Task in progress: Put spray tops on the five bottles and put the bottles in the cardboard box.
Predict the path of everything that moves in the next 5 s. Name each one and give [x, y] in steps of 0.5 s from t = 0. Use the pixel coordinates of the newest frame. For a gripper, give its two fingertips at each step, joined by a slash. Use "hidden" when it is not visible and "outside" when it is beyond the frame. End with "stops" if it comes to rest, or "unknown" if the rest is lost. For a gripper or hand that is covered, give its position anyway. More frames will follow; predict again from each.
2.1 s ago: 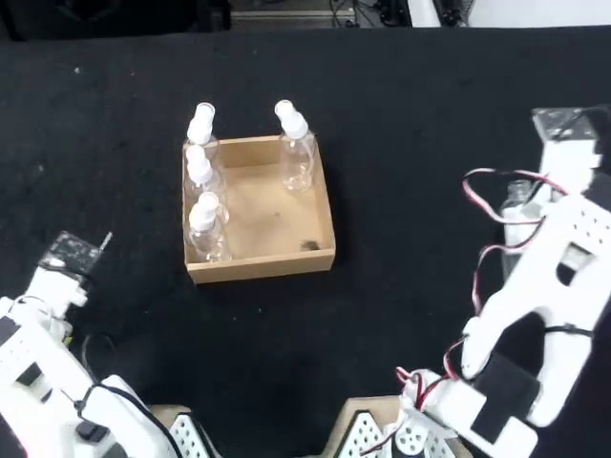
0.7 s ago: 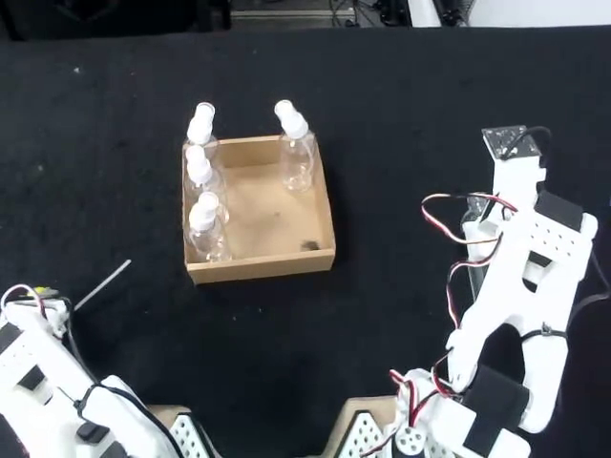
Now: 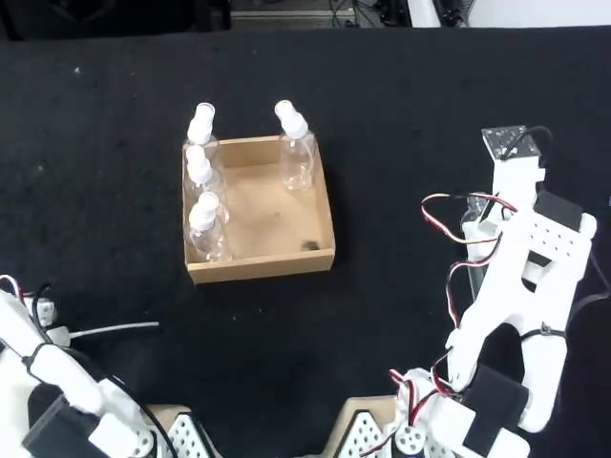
clear plastic bottle: [482, 250] [482, 250] [482, 250] [482, 250] [482, 250] [483, 239] [462, 210] [408, 177] [357, 190] [346, 196] [346, 197]
white spray top with tube: [69, 336] [46, 319] [48, 313] [50, 309] [50, 309] [47, 309] [44, 265] [43, 155] [161, 59] [293, 42] [323, 58]
left gripper: [29, 348]/[40, 323] [11, 326]/[23, 300] [10, 319]/[23, 294] [12, 314]/[23, 292] [14, 312]/[23, 294] [13, 308]/[21, 291] [8, 251]/[21, 234] [5, 121]/[26, 104] [132, 19]/[162, 16] [274, 0]/[311, 0] [308, 20]/[346, 19]
right gripper: [465, 243]/[500, 243] [465, 243]/[500, 243] [465, 243]/[500, 243] [465, 243]/[500, 243] [465, 243]/[500, 243] [465, 232]/[501, 232] [440, 203]/[482, 203] [379, 173]/[430, 172] [325, 187]/[378, 178] [312, 194]/[366, 182] [311, 195]/[366, 182]

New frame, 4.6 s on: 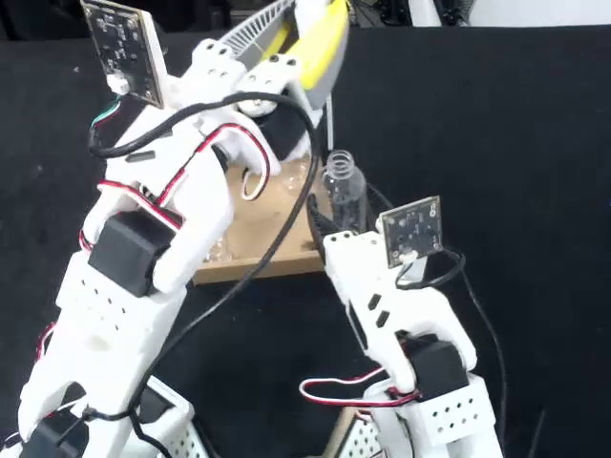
clear plastic bottle: [346, 197] [346, 197] [346, 197] [344, 200] [334, 203] [319, 203] [300, 199] [293, 201] [290, 205] [293, 207] [297, 204]
white spray top with tube: [319, 43] [324, 61] [333, 120] [336, 159] [330, 166] [321, 172] [301, 165] [292, 165] [287, 169] [289, 171] [295, 169]
left gripper: [302, 0]/[340, 0] [309, 25]/[347, 24] [320, 79]/[378, 88] [212, 108]/[285, 105] [125, 134]/[182, 116] [105, 178]/[133, 156] [106, 198]/[128, 177] stops
right gripper: [311, 195]/[366, 182] [311, 195]/[366, 182] [311, 195]/[366, 182] [310, 197]/[364, 184] [301, 194]/[354, 181] [288, 187]/[340, 173] [269, 181]/[323, 169] [265, 187]/[315, 176] [265, 195]/[310, 183] [267, 198]/[312, 187] [271, 195]/[318, 184]

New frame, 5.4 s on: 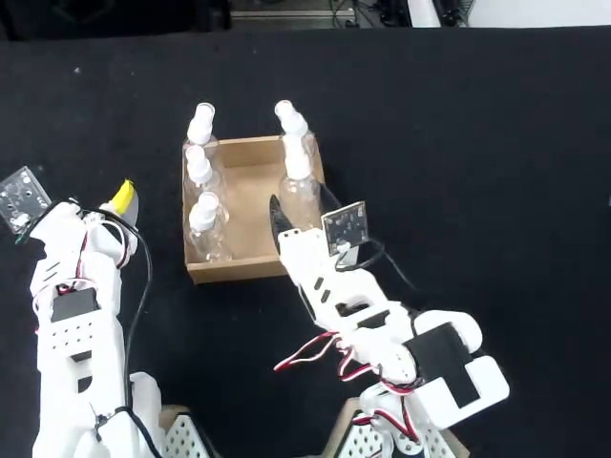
clear plastic bottle: [300, 203] [268, 220] [266, 224] [266, 224] [266, 224] [266, 224] [266, 224] [267, 224] [275, 220] [280, 216] [287, 209]
white spray top with tube: [297, 168] [317, 170] [325, 180] [325, 180] [325, 180] [325, 180] [325, 180] [325, 180] [328, 173] [331, 168] [340, 160]
left gripper: [107, 200]/[129, 180] [107, 200]/[129, 180] [108, 203]/[130, 183] [112, 215]/[134, 196] stops
right gripper: [273, 195]/[321, 182] [275, 194]/[329, 175] [288, 176]/[344, 165] [293, 181]/[348, 191] [254, 195]/[308, 213] [249, 189]/[300, 221] [253, 202]/[298, 228] [258, 207]/[293, 231] [266, 204]/[293, 230] [270, 200]/[295, 227] [278, 195]/[304, 227]

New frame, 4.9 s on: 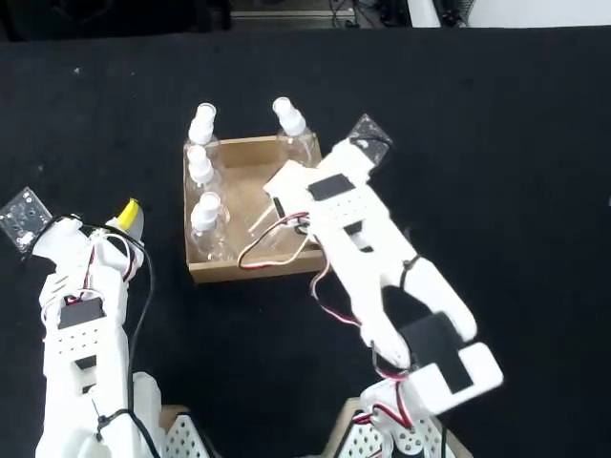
clear plastic bottle: [284, 209] [299, 209] [314, 189] [395, 178] [456, 151] [452, 125] [363, 131] [278, 164] [254, 203] [256, 204] [258, 200]
white spray top with tube: [338, 161] [350, 156] [361, 135] [434, 105] [491, 58] [490, 22] [431, 66] [349, 173] [145, 224] [151, 220] [152, 174]
left gripper: [112, 218]/[134, 198] [112, 218]/[134, 198] [112, 218]/[134, 198] [112, 218]/[134, 198] [112, 218]/[134, 198] [104, 219]/[126, 200] [84, 205]/[108, 186] [67, 171]/[102, 154] [79, 160]/[140, 155] [98, 197]/[156, 201] [96, 196]/[165, 200]
right gripper: [275, 196]/[301, 227] [291, 194]/[318, 224] [305, 183]/[336, 216] [374, 178]/[414, 198] [427, 145]/[474, 161] [417, 110]/[477, 119] [325, 121]/[396, 113] [242, 159]/[302, 141] [216, 197]/[256, 162] [218, 202]/[259, 167] [224, 199]/[268, 167]

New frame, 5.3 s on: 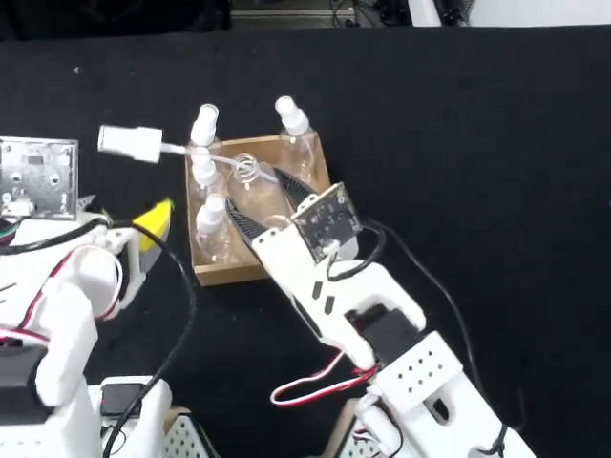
clear plastic bottle: [260, 198] [260, 198] [259, 198] [254, 201] [249, 204] [248, 204] [250, 203] [257, 208] [260, 213] stops
white spray top with tube: [153, 146] [157, 133] [156, 132] [152, 135] [169, 111] [177, 106] [175, 118] [182, 120] [190, 119] [216, 146] [252, 185]
left gripper: [95, 196]/[171, 199] [93, 164]/[144, 164] [99, 148]/[114, 146] [119, 136]/[136, 133] [135, 109]/[149, 110] [150, 104]/[165, 107] [120, 123]/[136, 124] [152, 122]/[168, 126] [171, 104]/[189, 111] [177, 88]/[195, 95] [203, 95]/[217, 99]
right gripper: [227, 197]/[273, 167] [227, 197]/[273, 167] [226, 197]/[272, 168] [221, 200]/[267, 171] [216, 205]/[261, 174] [215, 206]/[260, 175] [218, 204]/[263, 173] [224, 206]/[270, 175] [228, 210]/[274, 178] stops

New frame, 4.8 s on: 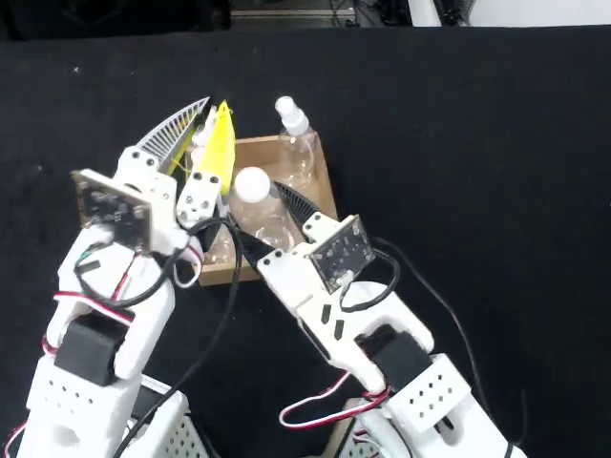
clear plastic bottle: [261, 215] [265, 212] [386, 170] [531, 141] [530, 165] [530, 183] [534, 180] [554, 175] [558, 182] [563, 189] [567, 195]
white spray top with tube: [253, 189] [250, 179] [389, 121] [550, 90] [553, 123] [554, 149] [558, 146] [576, 144] [582, 150] [587, 157] [592, 162]
left gripper: [209, 96]/[224, 101] [193, 93]/[205, 96] [59, 151]/[74, 152] [90, 199]/[103, 196] [88, 201]/[100, 197] stops
right gripper: [228, 212]/[273, 180] [233, 211]/[278, 180] [355, 155]/[420, 145] [502, 129]/[554, 143] [506, 151]/[552, 168] [510, 169]/[551, 188] [514, 165]/[555, 185] [535, 156]/[577, 180] [541, 157]/[588, 185] [546, 158]/[600, 191] [551, 158]/[609, 196]

